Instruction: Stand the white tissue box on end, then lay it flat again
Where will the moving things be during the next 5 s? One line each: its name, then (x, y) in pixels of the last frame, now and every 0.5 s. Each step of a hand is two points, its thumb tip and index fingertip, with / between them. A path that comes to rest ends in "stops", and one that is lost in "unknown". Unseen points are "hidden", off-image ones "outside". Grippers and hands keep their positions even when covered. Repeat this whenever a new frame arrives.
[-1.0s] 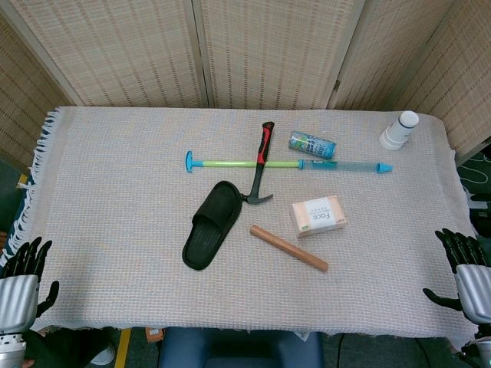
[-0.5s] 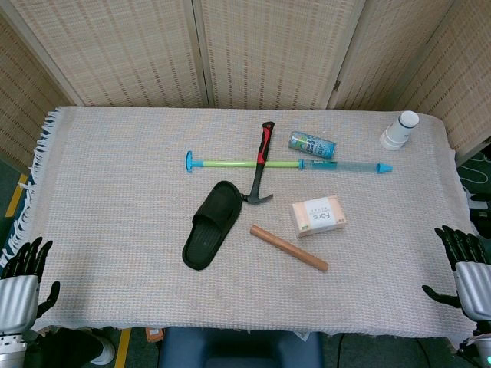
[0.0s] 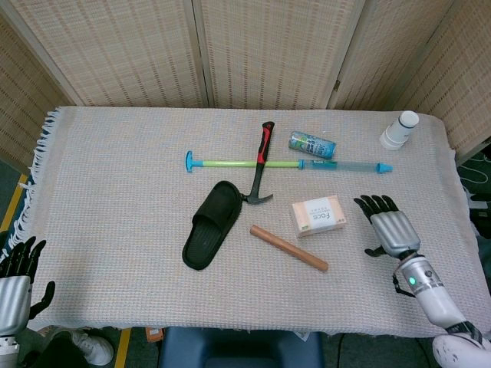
white tissue box: (318, 216) (318, 216) (318, 218) (317, 218) (311, 208) (335, 201) (333, 208) (334, 215) (336, 218) stops
left robot hand: (52, 282)/(44, 241) (45, 281)/(36, 239) (42, 281)/(32, 239) (42, 281)/(31, 239) (43, 281)/(33, 239) (44, 280)/(35, 238) (45, 280)/(36, 238) stops
right robot hand: (365, 251)/(354, 199) (323, 241)/(308, 195) (313, 240)/(299, 201) (308, 236)/(302, 204) (303, 222)/(308, 187) (335, 212)/(341, 175) (334, 218)/(341, 184) (334, 223)/(342, 192) (338, 229)/(343, 195) (338, 237)/(343, 196) (341, 241)/(345, 190)

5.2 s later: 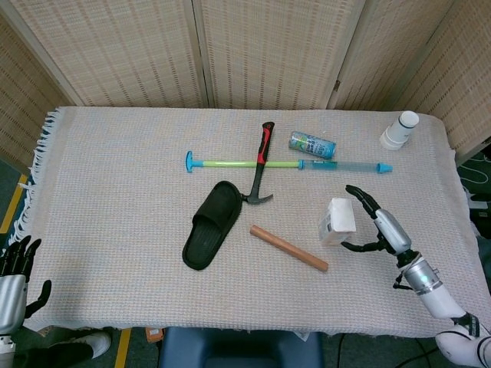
white tissue box: (337, 222) (337, 222) (337, 222) (338, 222) (340, 219) (332, 208) (318, 199) (316, 206) (319, 215) (324, 221) (325, 222)
right robot hand: (341, 243)/(346, 188) (345, 240)/(345, 187) (351, 236)/(347, 185) (342, 237)/(336, 189) (343, 234)/(337, 194) (341, 221)/(342, 187) (336, 212)/(342, 179) (334, 217)/(338, 187) (337, 227)/(338, 197) (344, 234)/(341, 196) (373, 256)/(377, 208)

